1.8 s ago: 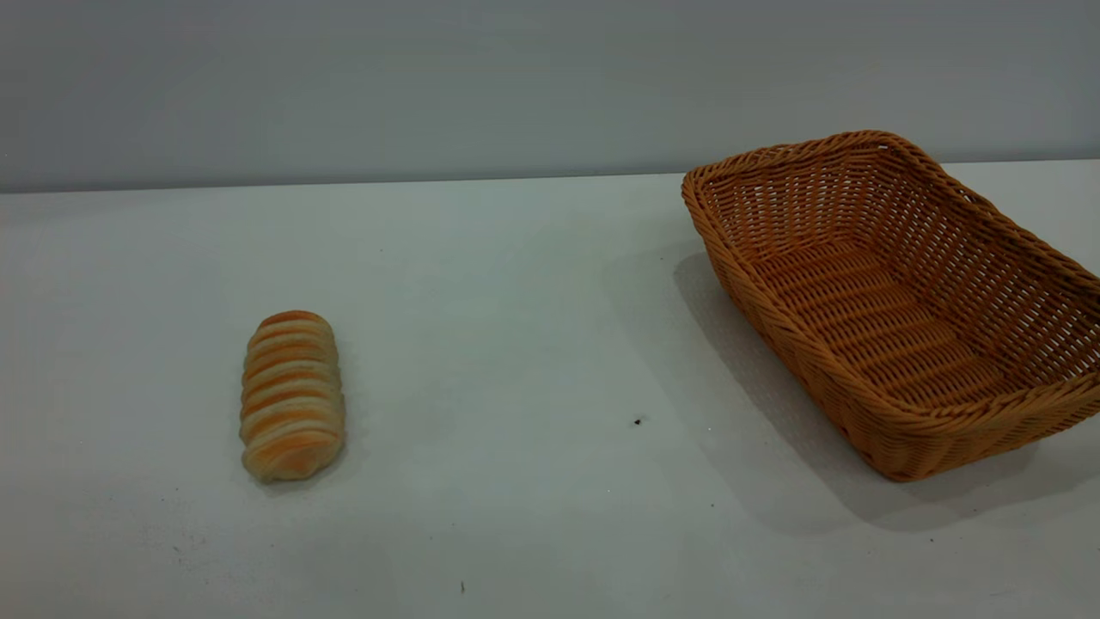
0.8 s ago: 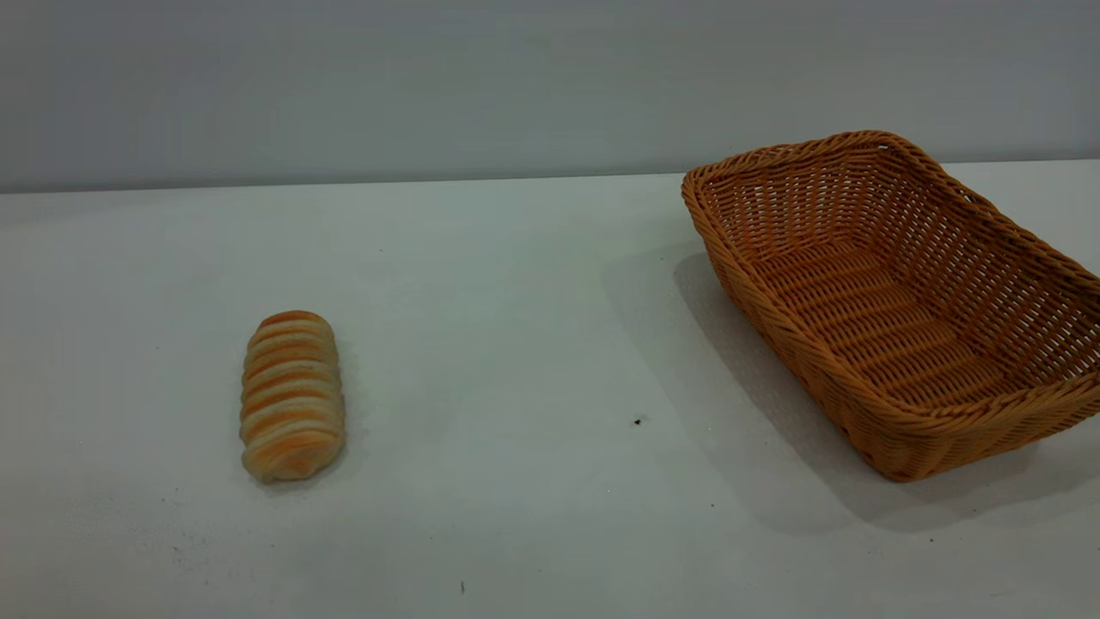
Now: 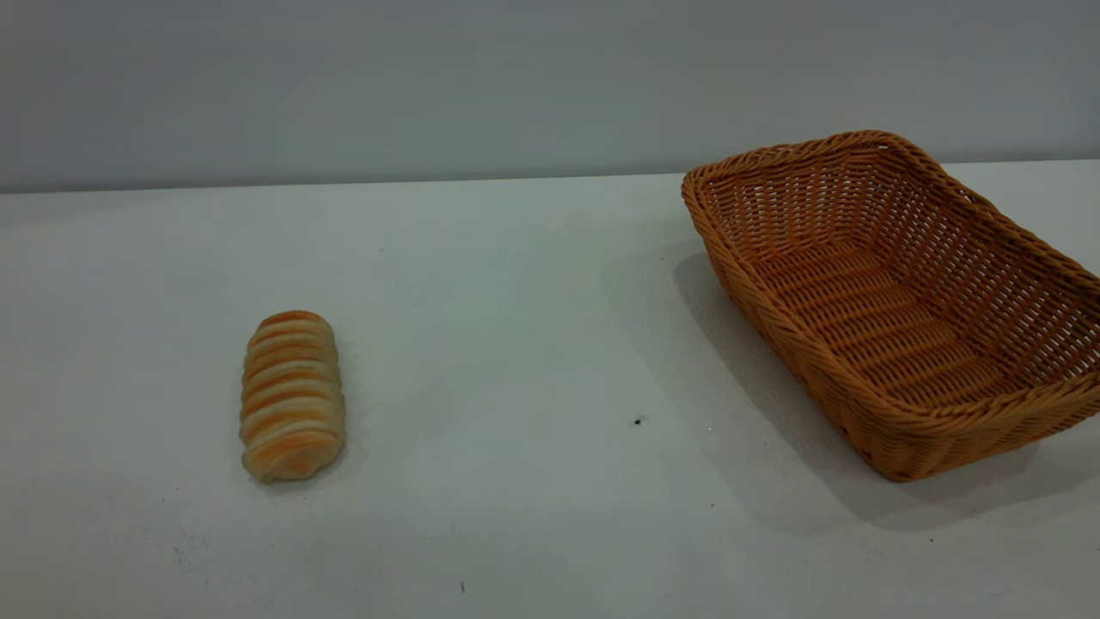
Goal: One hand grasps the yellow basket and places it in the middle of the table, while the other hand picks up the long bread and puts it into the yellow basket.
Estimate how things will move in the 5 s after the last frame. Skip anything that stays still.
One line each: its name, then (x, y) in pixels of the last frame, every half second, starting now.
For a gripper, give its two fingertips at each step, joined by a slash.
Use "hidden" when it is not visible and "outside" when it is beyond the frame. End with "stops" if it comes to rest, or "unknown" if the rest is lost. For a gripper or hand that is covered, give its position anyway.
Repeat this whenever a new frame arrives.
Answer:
woven wicker basket: (904, 304) (904, 304) (904, 304) (904, 304) (904, 304) (904, 304) (904, 304) (904, 304) (904, 304) (835, 303) (803, 297)
robot's right gripper: outside outside outside outside outside outside (1056, 295)/outside (1014, 341)/outside (987, 379)/(1079, 432) (991, 401)/(1016, 417) (997, 372)/(1012, 379)

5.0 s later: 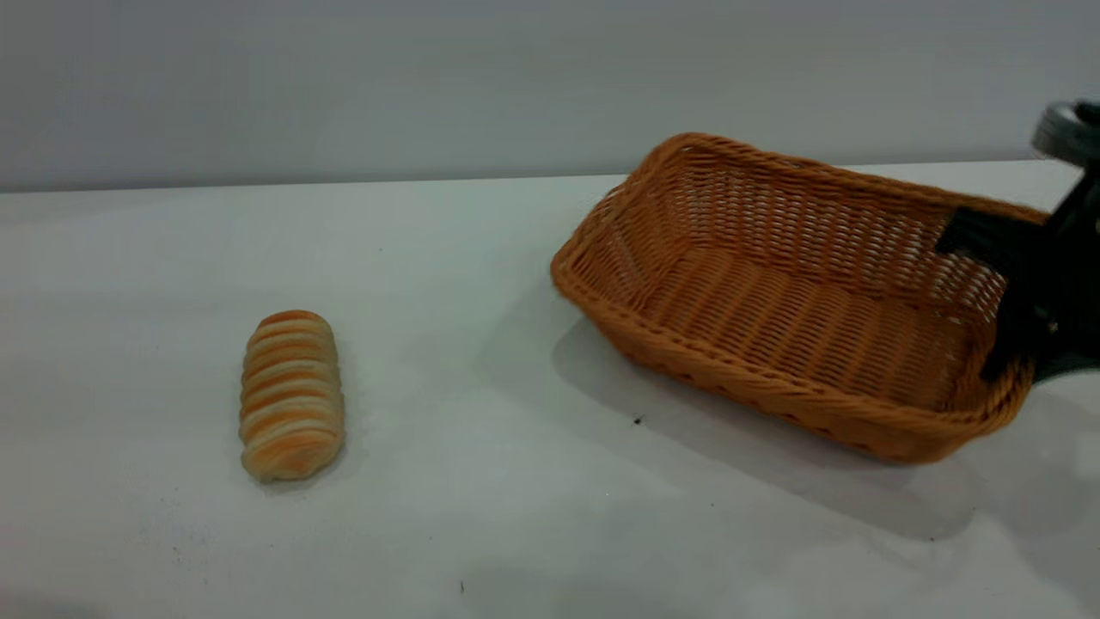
woven wicker basket: (803, 297) (692, 339) (600, 375) stops
long ridged bread: (292, 395) (292, 395) (292, 395) (292, 395) (292, 395) (292, 395) (292, 395) (291, 372) (288, 307) (306, 246) (462, 246)
robot's left gripper: outside outside outside outside outside/(40, 282) (81, 309)/(160, 290) (223, 343)/(290, 330) (253, 384)/(316, 373) (286, 384)/(293, 383) (282, 216)/(289, 215) (477, 208)/(485, 208)
robot's right gripper: (997, 372)/(1012, 379) (894, 345)/(909, 349) (811, 367)/(834, 372) (773, 320)/(861, 326) (792, 155)/(860, 165) (813, 92)/(879, 102) outside outside outside outside outside

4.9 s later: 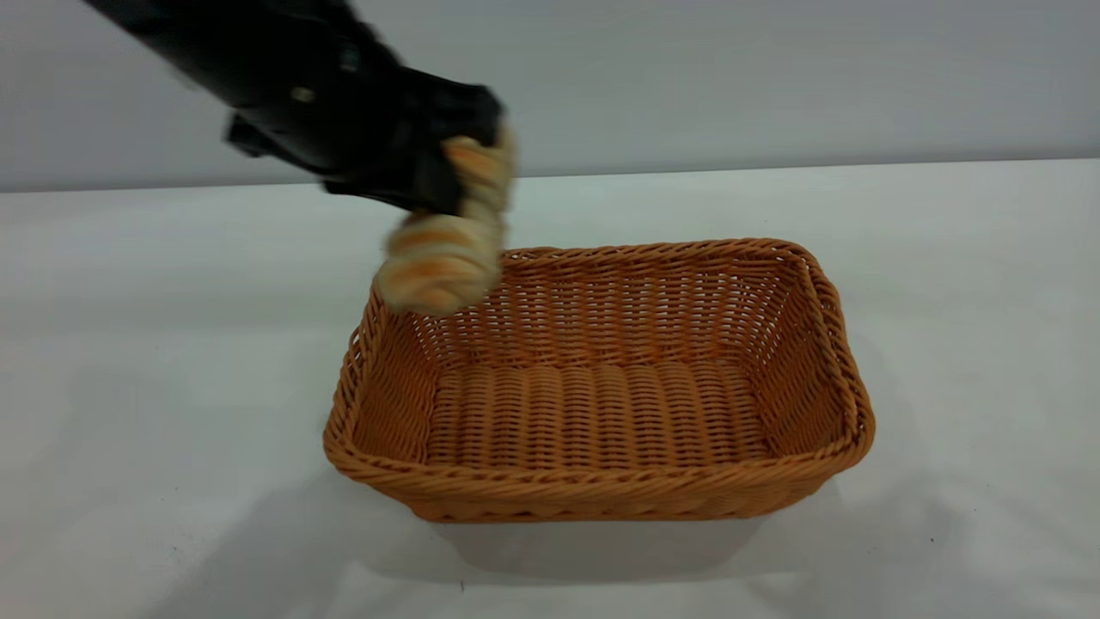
long ridged bread: (450, 222) (521, 372) (523, 396) stops
robot's left gripper: (445, 202)/(453, 201) (510, 272)/(549, 279) (493, 217)/(561, 230) outside outside outside outside outside stops

